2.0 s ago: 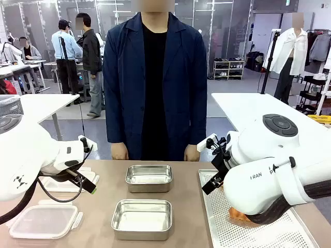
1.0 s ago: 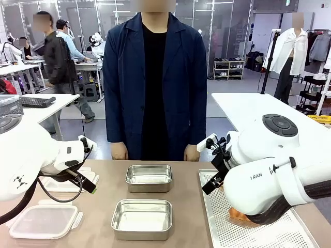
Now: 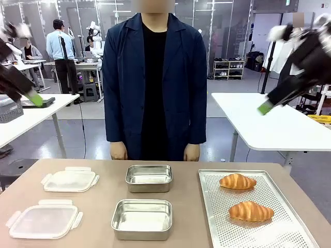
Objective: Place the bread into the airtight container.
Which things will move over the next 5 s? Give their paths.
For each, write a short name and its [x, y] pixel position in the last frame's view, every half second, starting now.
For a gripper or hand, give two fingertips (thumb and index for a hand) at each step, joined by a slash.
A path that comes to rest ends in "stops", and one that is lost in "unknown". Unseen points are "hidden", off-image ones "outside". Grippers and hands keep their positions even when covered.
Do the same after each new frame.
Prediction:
robot's left gripper: [42, 107]/[25, 103] outside outside stops
robot's right gripper: [281, 105]/[262, 112] outside outside outside outside [324, 141]/outside [289, 174]/[305, 199] [286, 176]/[300, 201] [280, 181]/[294, 206] [263, 194]/[273, 216] [254, 198]/[262, 219]

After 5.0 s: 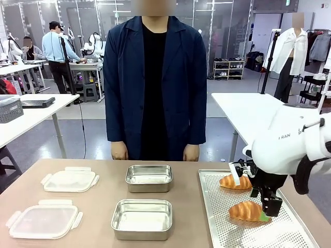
large croissant: [251, 211] [251, 211] [251, 211] [251, 210] [246, 203] [227, 192] [197, 199] [167, 206] [143, 212] [141, 218] [141, 219]
hand on the right: [184, 160]/[188, 164] [184, 160]/[187, 164] [184, 160]/[187, 164] [184, 160]/[187, 164] [183, 160]/[187, 164] [183, 160]/[186, 164] [181, 160]/[184, 164] [179, 160]/[182, 164] stops
robot's right gripper: [254, 198]/[262, 219] [249, 196]/[255, 216] [247, 199]/[252, 217] [248, 209]/[251, 219] [247, 204]/[249, 212] [224, 190]/[225, 198] [180, 195]/[178, 203] [150, 203]/[146, 212] [148, 204]/[139, 222] [146, 202]/[138, 220] [147, 201]/[138, 221]

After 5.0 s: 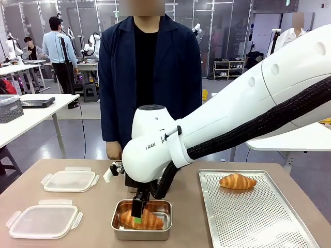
large clear plastic lid: [44, 221] [44, 221] [44, 221] [44, 221] [44, 221] [44, 221] [44, 221] [48, 218] [92, 194] [130, 161] [141, 208]
hand on the left: [122, 158]/[119, 161] [123, 158]/[120, 161] [124, 157]/[120, 161] [124, 157]/[121, 161] [130, 157]/[127, 161] [122, 162]/[118, 167] [49, 194]/[38, 200] [20, 210]/[10, 214] [60, 185]/[60, 188] [94, 157]/[97, 161] [109, 205]/[102, 209]
hand on the right: [178, 160]/[181, 164] [179, 160]/[182, 164] [181, 160]/[184, 164] [182, 160]/[185, 164] [187, 160]/[190, 164] [181, 164]/[184, 169] [135, 186]/[133, 197] [87, 208]/[91, 224] [121, 186]/[122, 200] [161, 170]/[156, 180] [169, 203]/[179, 208]
robot's right gripper: [147, 201]/[138, 221] [147, 201]/[138, 221] [147, 201]/[138, 221] [155, 188]/[147, 206] [205, 143]/[200, 161] [266, 118]/[260, 138] [294, 130]/[290, 151] [265, 158]/[266, 177] [233, 165]/[233, 181] [266, 157]/[262, 172] outside

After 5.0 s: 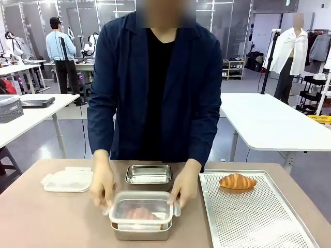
large clear plastic lid: [141, 208] [142, 215] stops
hand on the left: [109, 205]/[102, 209] [110, 212]/[103, 220] [134, 201]/[120, 224] [133, 211]/[113, 245] [109, 197]/[96, 215] [88, 162]/[86, 166] [103, 160]/[99, 164] [115, 158]/[111, 162] [126, 157]/[123, 161] [133, 157]/[130, 161] [138, 156]/[135, 160]
hand on the right: [169, 203]/[179, 208] [169, 208]/[180, 215] [154, 197]/[160, 221] [150, 215]/[161, 239] [183, 196]/[188, 214] [212, 151]/[215, 161] [194, 146]/[195, 151] [194, 149]/[195, 153] [198, 154]/[199, 158] [198, 156]/[200, 161] [196, 158]/[199, 162]
robot's right gripper: outside outside outside outside outside outside [294, 138]/[302, 160] [270, 146]/[277, 165] [271, 142]/[279, 162] [257, 148]/[265, 167] [242, 154]/[248, 169]

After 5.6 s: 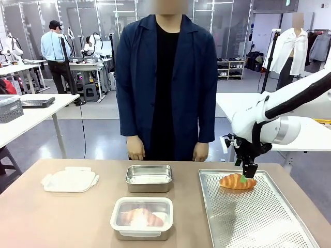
small croissant: [237, 182] [237, 182] [237, 182] [237, 182] [232, 175] [213, 156] [181, 158] [153, 161] [149, 168] [148, 175] [148, 179]
hand on the left: [144, 156]/[141, 160] [118, 157]/[113, 160] [128, 158]/[125, 162] [128, 158]/[125, 162] [130, 157]/[126, 161] [129, 157]/[125, 161] [126, 157]/[123, 160] [124, 157]/[120, 160] [122, 158]/[118, 161] stops
hand on the right: [193, 159]/[197, 163] [175, 160]/[178, 164] [180, 160]/[184, 163] [184, 160]/[187, 164] [184, 160]/[187, 164] [184, 160]/[187, 164] [181, 160]/[184, 164] [178, 160]/[181, 164] stops
robot's right gripper: [238, 166]/[242, 181] [236, 170]/[239, 184] [236, 177]/[240, 190] [235, 182]/[237, 189] [233, 175]/[234, 181] [210, 157]/[211, 163] [170, 156]/[169, 162] [153, 161]/[151, 167] [150, 161]/[145, 173] stops

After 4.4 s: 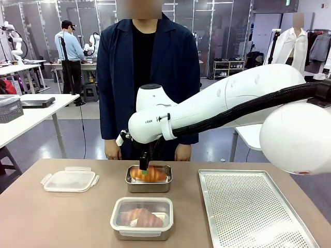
small clear plastic lid: [70, 180] [70, 180] [70, 180] [70, 180] [70, 180] [73, 178] [89, 165] [105, 153] [126, 160] [148, 173] [148, 174]
hand on the left: [121, 159]/[116, 161] [121, 159]/[117, 161] [122, 158]/[118, 161] [122, 158]/[118, 161] [118, 157]/[115, 160] [104, 151]/[105, 156] [95, 149]/[97, 154] [86, 147]/[90, 152] [101, 158]/[103, 163] [123, 173]/[122, 177] [148, 160]/[142, 180]
hand on the right: [175, 160]/[178, 164] [176, 160]/[179, 164] [177, 160]/[180, 164] [177, 160]/[180, 164] [171, 158]/[173, 163] [147, 150]/[147, 157] [139, 148]/[138, 154] [131, 145]/[130, 152] [148, 158]/[149, 164] [170, 175]/[175, 180] [154, 161]/[145, 177]
robot's right gripper: [150, 160]/[145, 173] [151, 160]/[146, 172] [151, 160]/[146, 173] [151, 160]/[146, 173] [152, 155]/[147, 168] [181, 116]/[171, 128] [233, 99]/[216, 106] [279, 116]/[257, 118] [322, 89]/[294, 94] outside/[328, 69] outside/[330, 70]

